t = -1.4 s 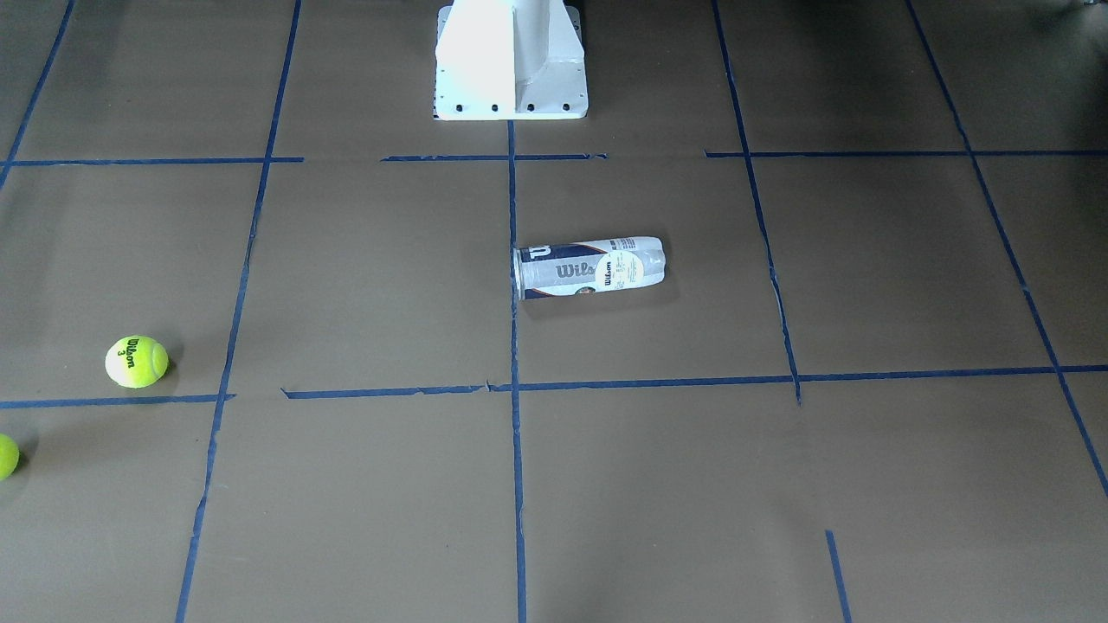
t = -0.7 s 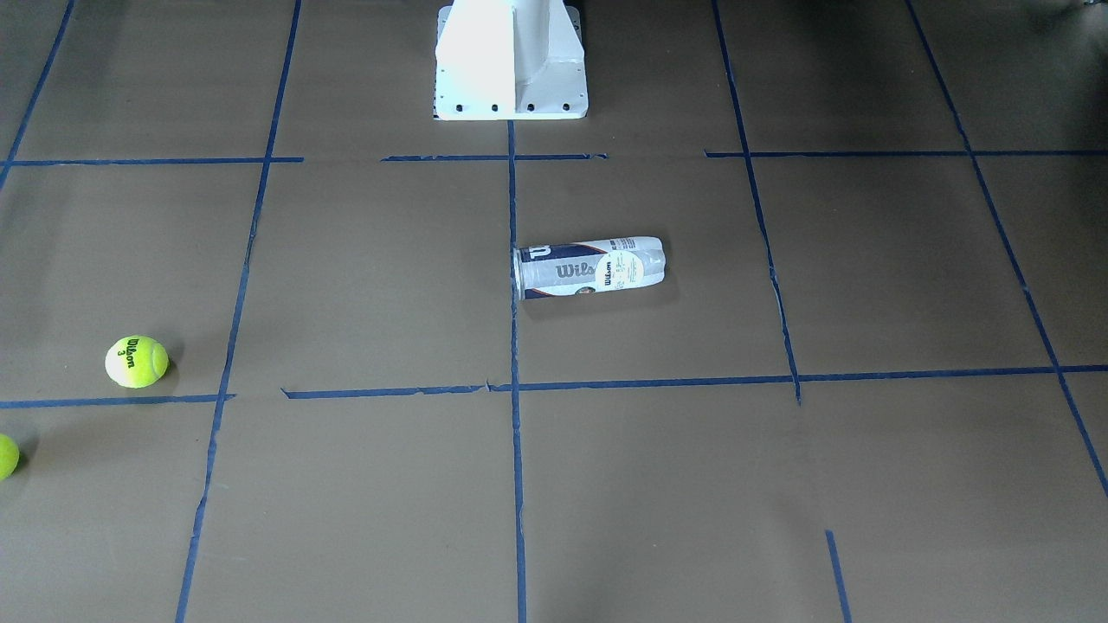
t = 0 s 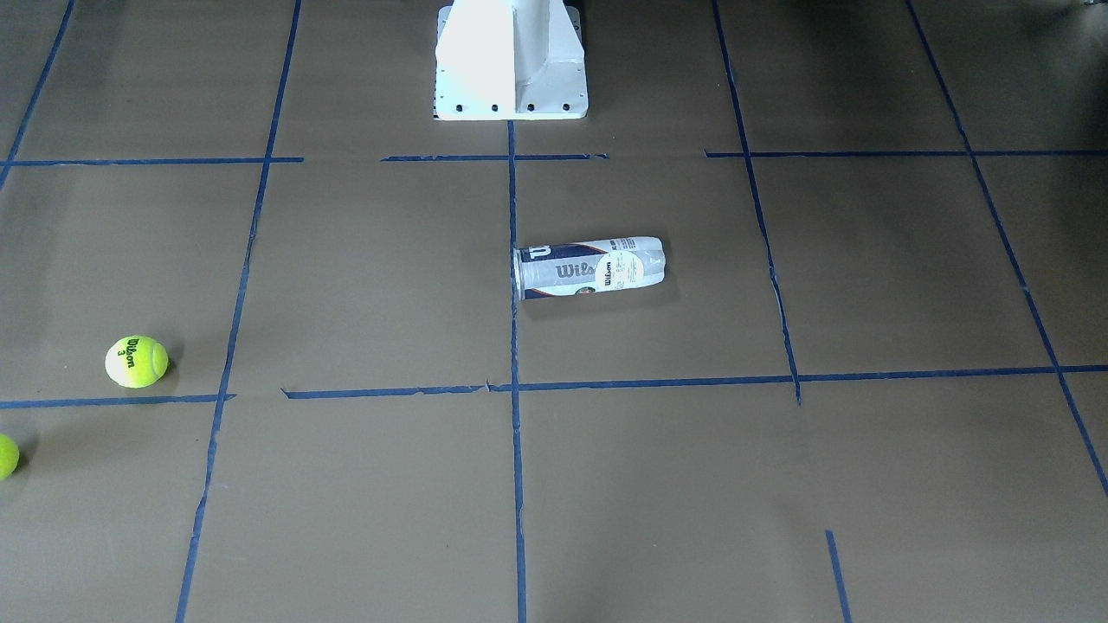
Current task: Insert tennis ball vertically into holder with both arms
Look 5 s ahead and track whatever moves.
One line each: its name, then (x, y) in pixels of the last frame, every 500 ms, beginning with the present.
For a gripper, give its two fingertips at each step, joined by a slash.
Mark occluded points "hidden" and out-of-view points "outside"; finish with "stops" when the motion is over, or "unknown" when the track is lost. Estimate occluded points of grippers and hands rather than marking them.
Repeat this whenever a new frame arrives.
robot's left gripper: outside outside/(1095, 322) (993, 391)/(919, 340) (779, 379)/(724, 320) (624, 324)/(583, 272) (549, 267)/(525, 219) (536, 263)/(523, 216) (537, 281)/(526, 235) (540, 299)/(529, 253) (545, 305)/(534, 260) (546, 306)/(536, 264)

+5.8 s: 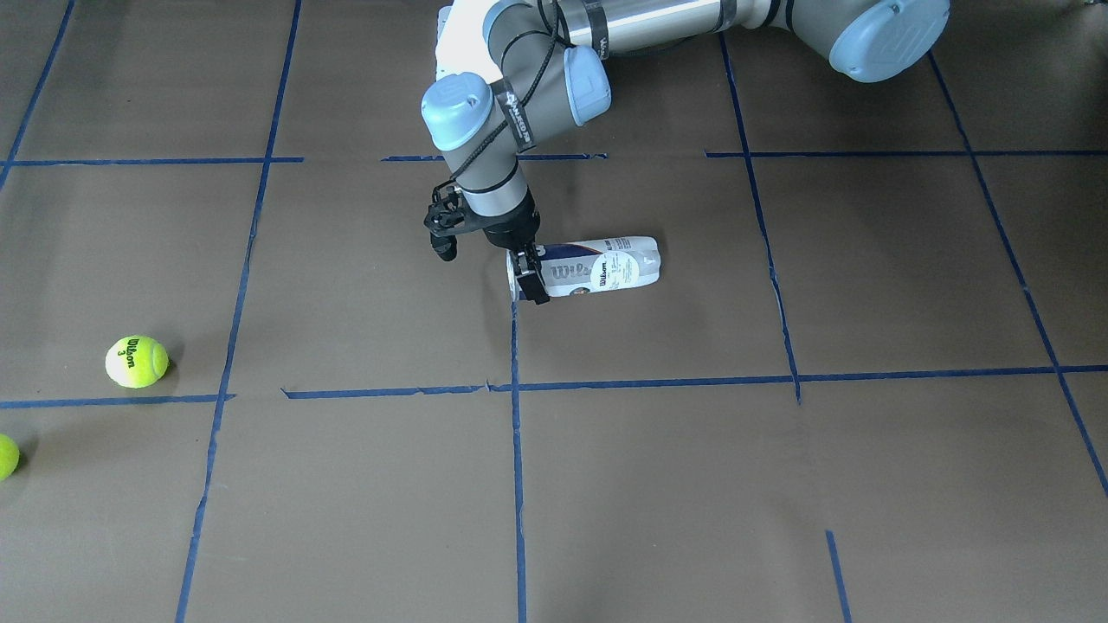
Wilson tennis ball can: (583, 267) (538, 244) (489, 236) (488, 248) (514, 272) stops
robot's left gripper: (537, 304)/(529, 267) (497, 282)/(484, 243) (446, 271)/(421, 225) (462, 250)/(436, 198) (502, 284)/(478, 235) (517, 300)/(492, 254) (517, 299)/(488, 247) stops
robot's right gripper: outside outside outside outside outside outside outside outside outside (105, 349)/(24, 369) (146, 350)/(70, 370)

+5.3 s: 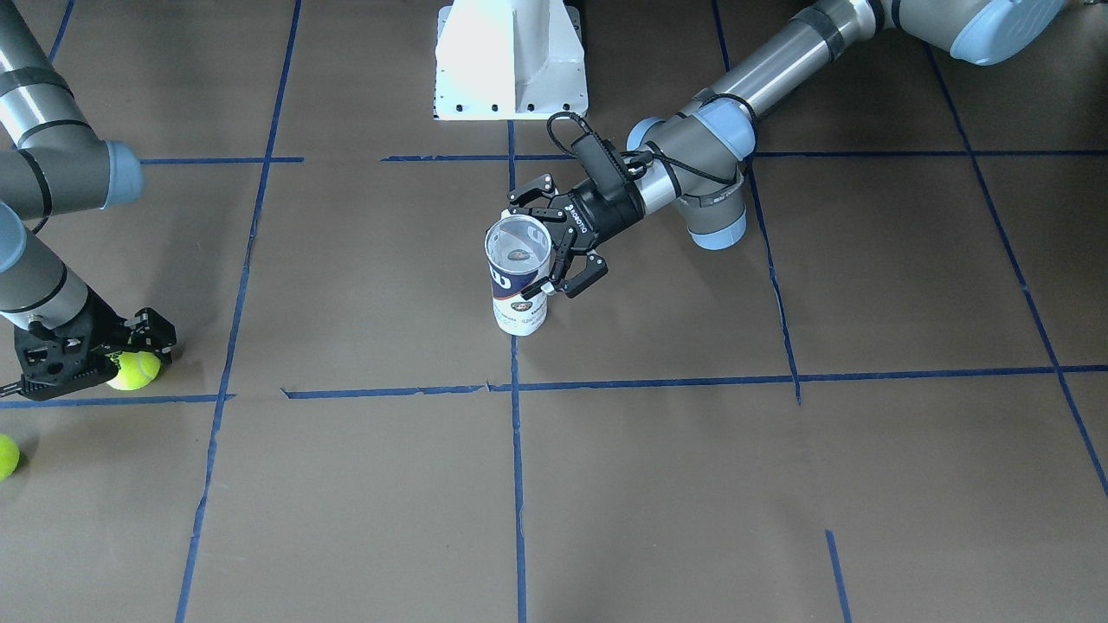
yellow tennis ball: (130, 363) (143, 353) (155, 343) (194, 321) (297, 269) (403, 235) (511, 215) hidden hidden hidden hidden
robot's right gripper: (151, 362)/(78, 383) (157, 377)/(105, 394) (161, 372)/(111, 389) (219, 342)/(164, 354) (359, 277)/(302, 283) (488, 224)/(429, 227) (555, 239)/(498, 237) (544, 249)/(489, 245) (546, 251)/(480, 246) (552, 246)/(471, 242) (464, 281)/(378, 286)

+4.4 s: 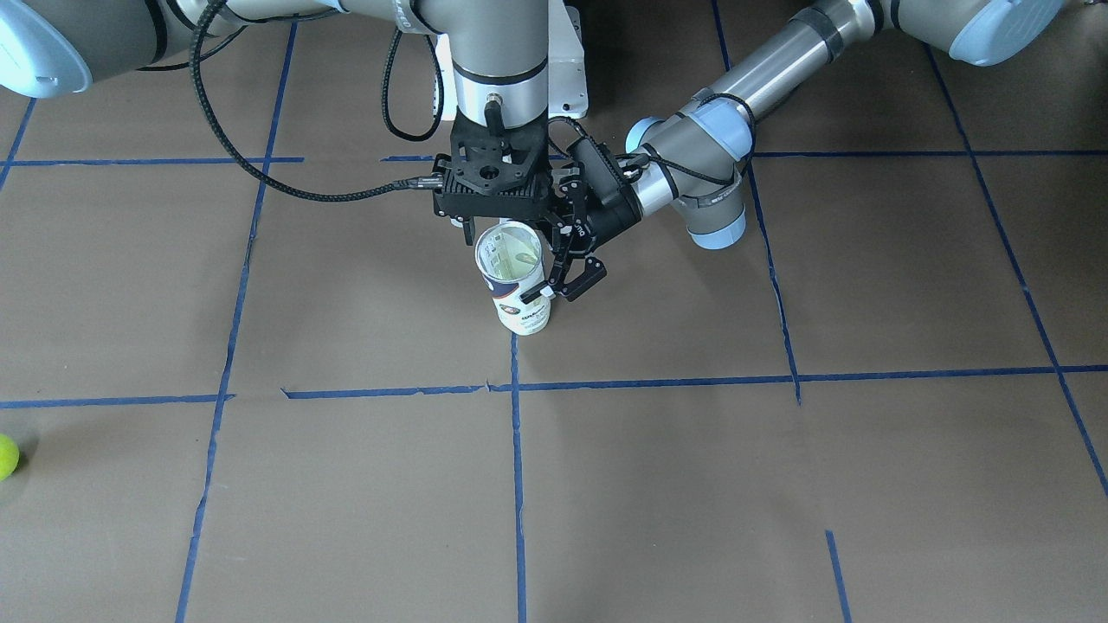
yellow tennis ball: (0, 457) (0, 457) (0, 457) (0, 457) (0, 457) (0, 457) (0, 457) (0, 457) (5, 456) (33, 450) (86, 428)
robot's right gripper: (553, 246)/(473, 242) (489, 270)/(404, 273) (322, 339)/(231, 353) (137, 379)/(33, 405) (2, 442)/outside outside outside (2, 446)/outside outside (21, 463)/outside (146, 395)/(79, 413)

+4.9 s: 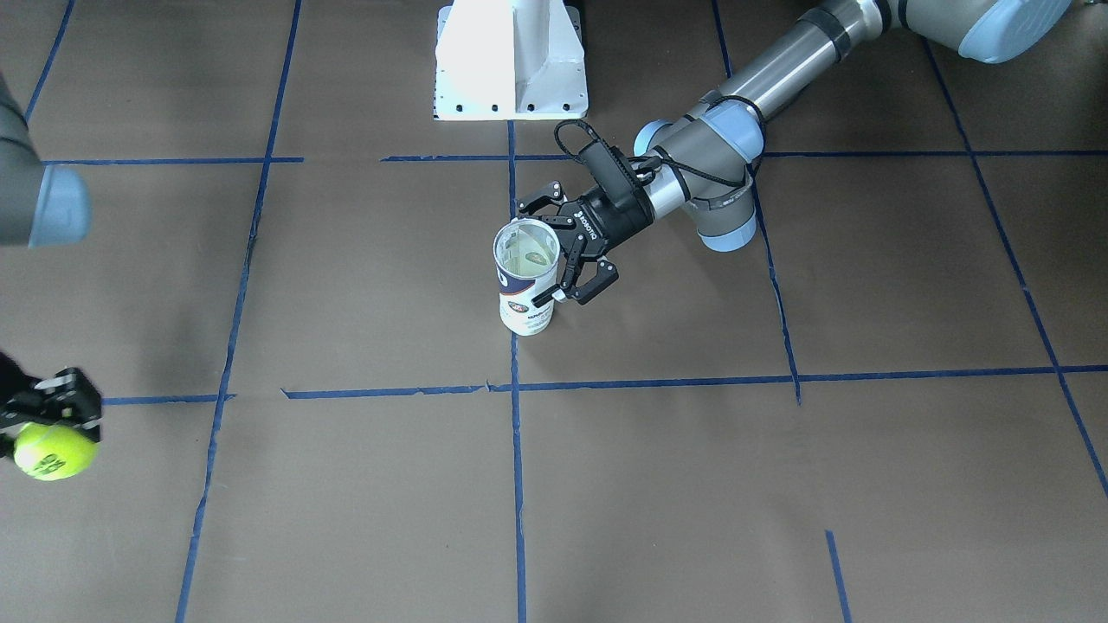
yellow tennis ball: (55, 445) (245, 338) (435, 232) (476, 228) (512, 228) (522, 255) (528, 276) stops
robot's left gripper: (530, 307)/(496, 252) (529, 307)/(496, 252) (529, 307)/(496, 252) (529, 307)/(495, 252) (529, 308)/(496, 253) (530, 308)/(496, 253) (530, 298)/(494, 239) (539, 273)/(501, 211) (593, 330)/(542, 269) (724, 425)/(655, 372) (886, 450)/(808, 409)
robot's right gripper: (117, 416)/(49, 435) (309, 288)/(244, 300) (484, 228)/(424, 233) (540, 219)/(482, 221) (558, 214)/(477, 217) (553, 214)/(472, 219) (441, 267)/(355, 278) (293, 318)/(198, 338) (73, 342)/outside outside outside

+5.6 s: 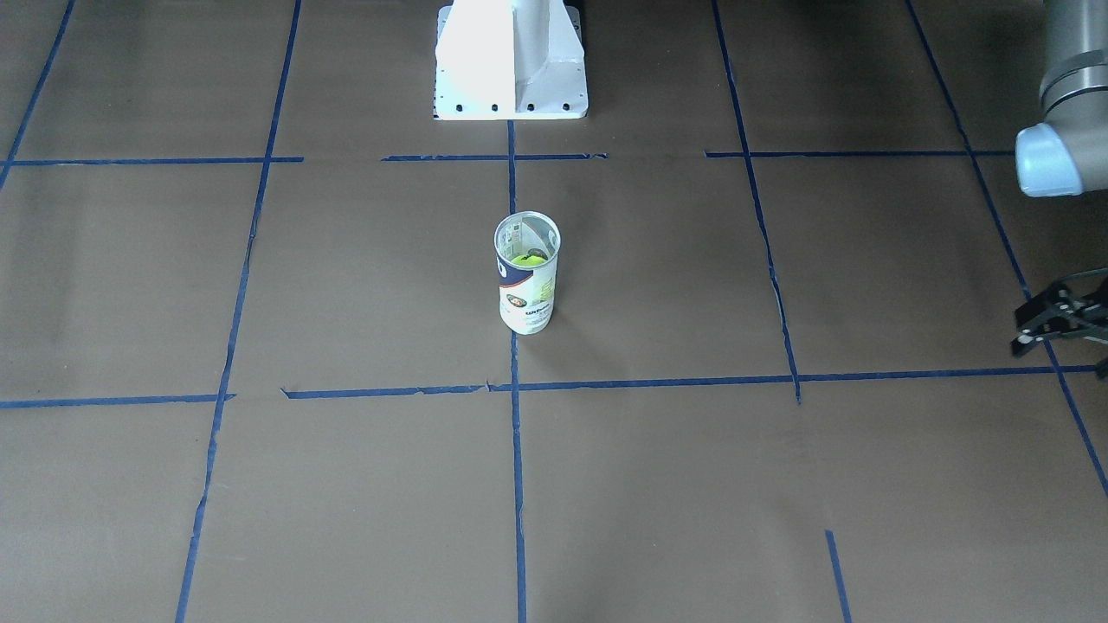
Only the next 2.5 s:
robot's left gripper: (1084, 386)/(1007, 364) outside outside stops

